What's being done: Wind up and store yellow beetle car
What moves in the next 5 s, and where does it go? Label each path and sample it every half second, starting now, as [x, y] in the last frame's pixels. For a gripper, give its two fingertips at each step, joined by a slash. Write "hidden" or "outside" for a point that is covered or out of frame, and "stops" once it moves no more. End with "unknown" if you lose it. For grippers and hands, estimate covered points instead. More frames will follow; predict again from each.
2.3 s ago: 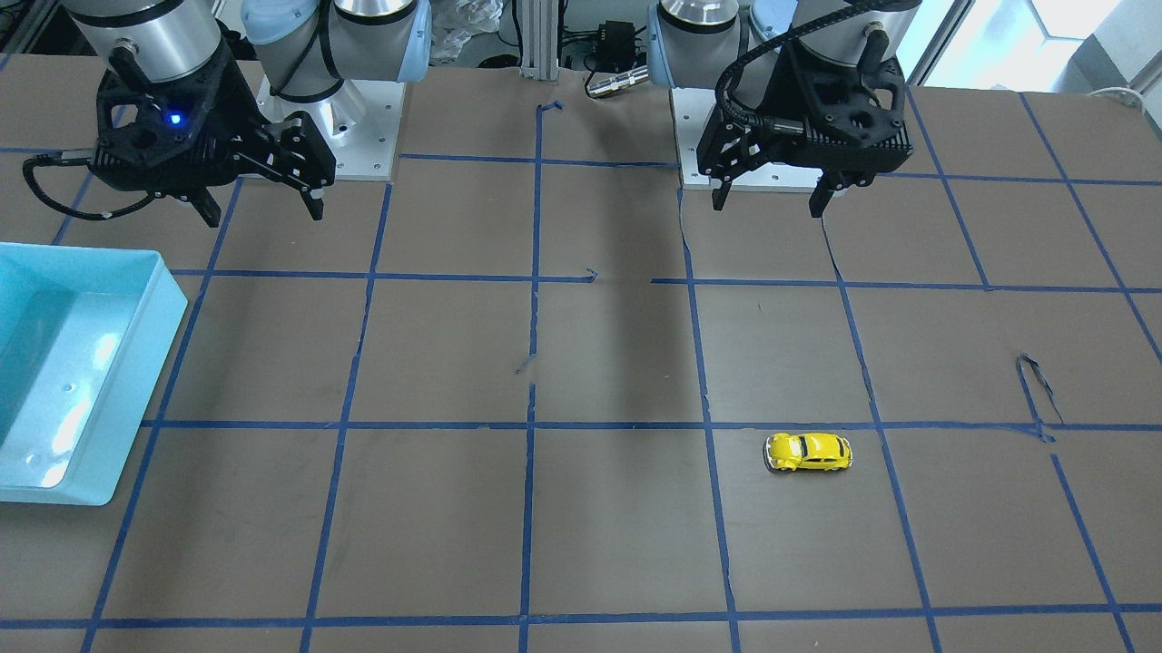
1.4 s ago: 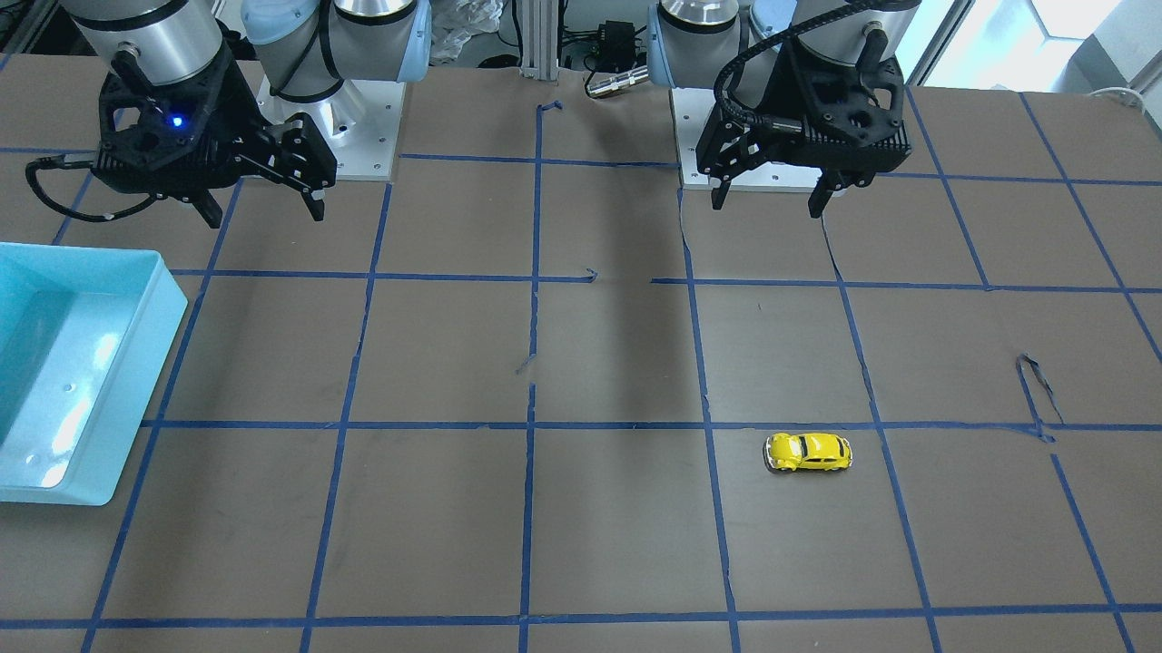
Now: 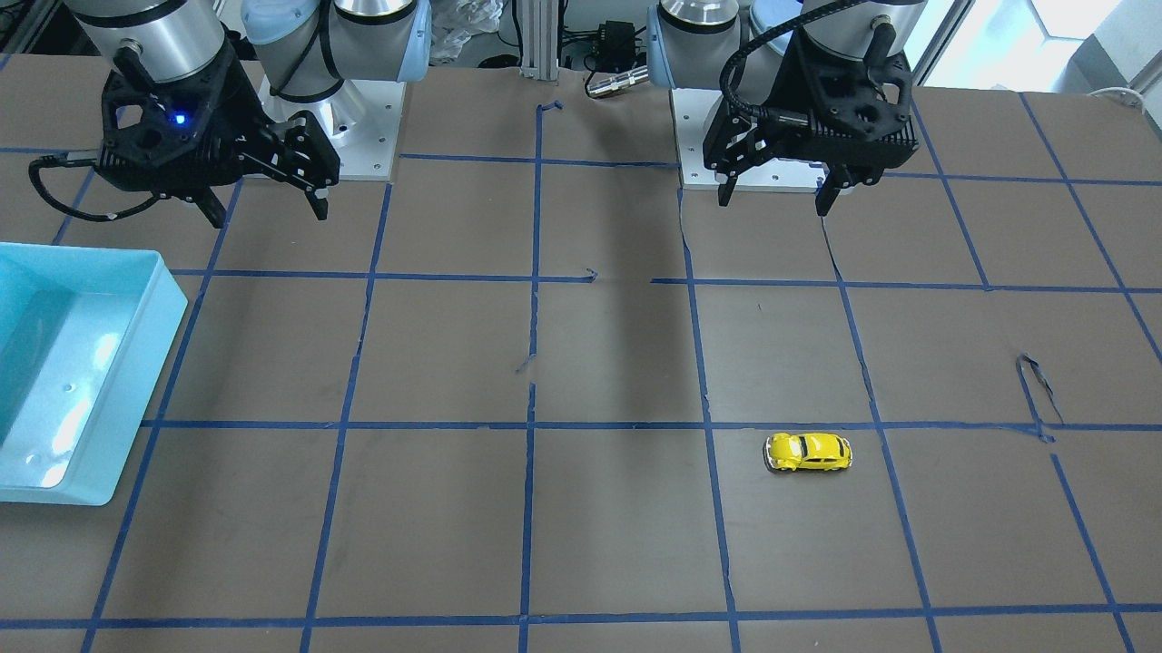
robot's left gripper: [814, 210]/[725, 201] [814, 211]/[725, 202] [820, 226]/[731, 211] [836, 330]/[766, 283] [835, 430]/[817, 360] [829, 479]/[833, 413] [833, 480]/[829, 415] [831, 481]/[824, 421] [820, 482]/[813, 425] stops

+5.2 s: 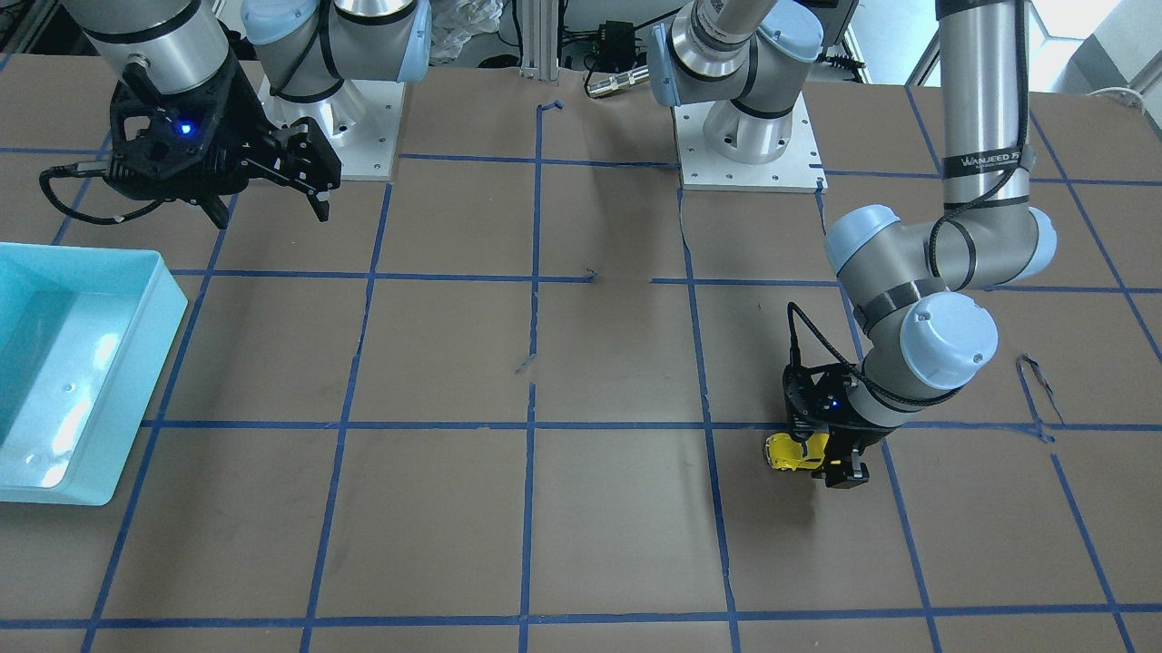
yellow beetle toy car: [808, 452] [808, 452] [809, 453] [820, 453] [839, 452] [853, 451] [866, 450] [880, 450] [895, 447] [886, 445] [873, 443]
robot's left gripper: [816, 474]/[809, 427] [814, 465]/[810, 435] [815, 463]/[811, 437] [821, 464]/[817, 437] [844, 463]/[839, 437] [860, 463]/[855, 437] [874, 462]/[869, 435] [886, 461]/[882, 434] [908, 458]/[903, 432] [917, 454]/[911, 428] [924, 465]/[913, 413]

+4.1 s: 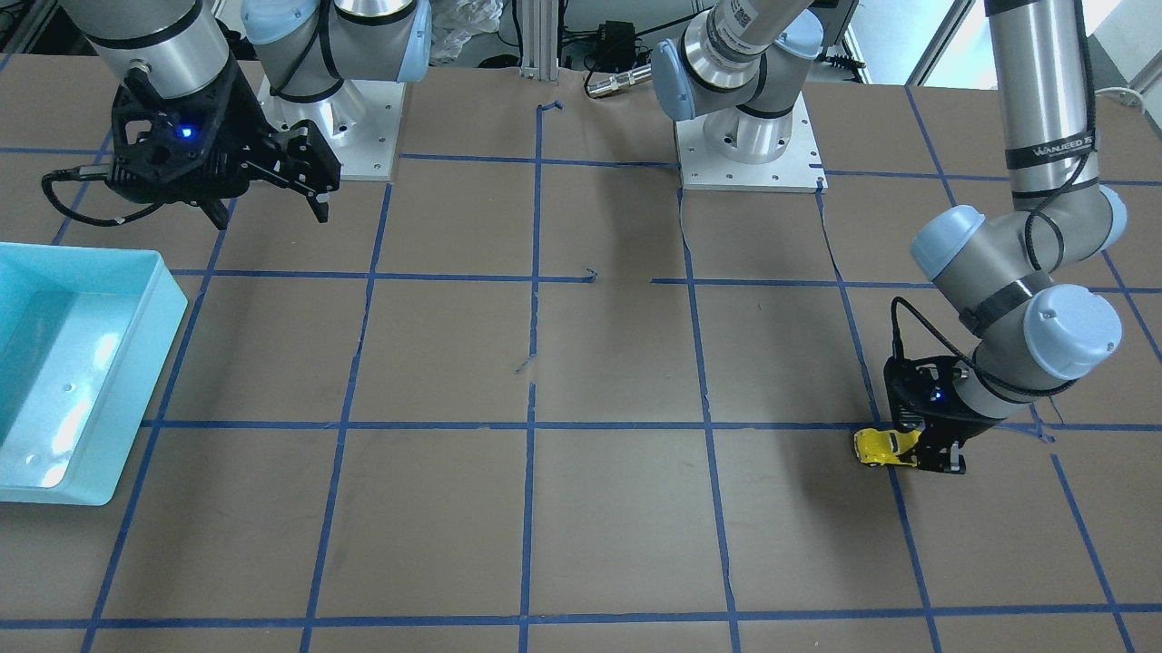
yellow beetle toy car: [897, 446] [884, 445] [872, 443] [676, 435] [442, 425] [261, 418] [191, 415] stops
robot's left gripper: [911, 457]/[906, 431] [917, 454]/[912, 428] [926, 467]/[913, 411] [929, 468]/[915, 407] [928, 464]/[905, 402] [900, 421]/[850, 362] [879, 326]/[796, 297] [856, 232]/[768, 222] [829, 211]/[740, 203] [826, 205]/[737, 196] [827, 205]/[737, 193]
robot's right gripper: [322, 216]/[232, 221] [321, 216]/[231, 222] [321, 216]/[231, 222] [321, 216]/[231, 222] [320, 218]/[229, 224] [320, 218]/[230, 224] [322, 218]/[231, 224] [301, 229]/[212, 241] [254, 284]/[171, 308] [251, 319]/[180, 357] [227, 325]/[175, 377]

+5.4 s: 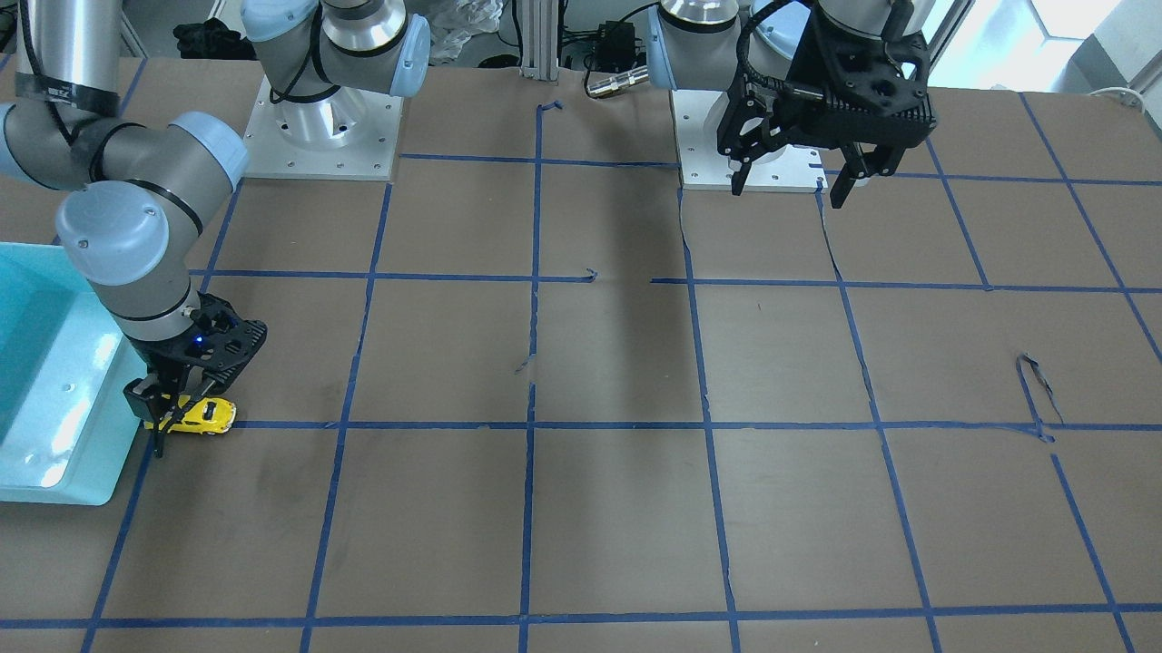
yellow beetle toy car: [191, 415] [191, 415] [192, 416] [194, 418] [196, 419] [127, 386] [52, 351] [42, 348] [52, 356] [61, 363] [63, 377]
robot's right gripper: [223, 350]/[178, 405] [221, 364]/[178, 419] [225, 370]/[186, 425] [217, 382]/[190, 422] [222, 402]/[206, 431] [229, 383]/[213, 416] [87, 328]/[68, 365] [14, 316]/outside [36, 332]/[21, 365] [64, 342]/[53, 374] [68, 347]/[57, 379]

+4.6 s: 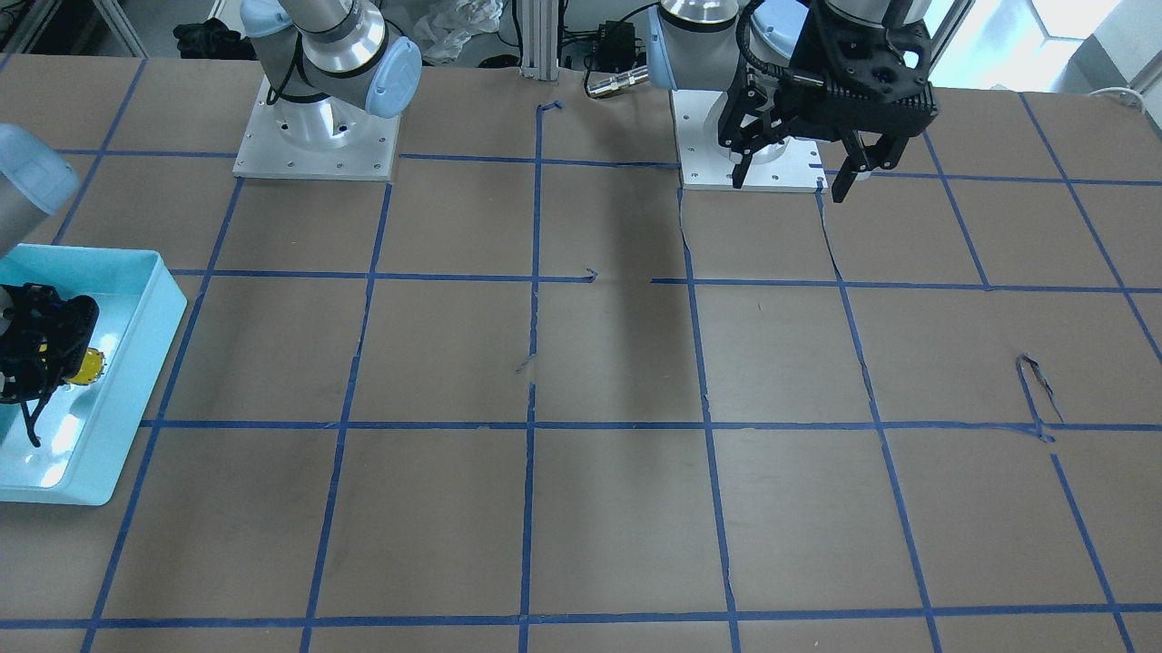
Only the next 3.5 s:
yellow beetle toy car: [64, 365] [63, 381] [62, 395] stops
robot's right gripper: [67, 343]/[56, 374] [68, 349]/[56, 382] [59, 338]/[34, 395] [25, 306]/outside [65, 271]/outside [165, 258]/[72, 259] [259, 226]/[172, 219] [308, 219]/[221, 213]

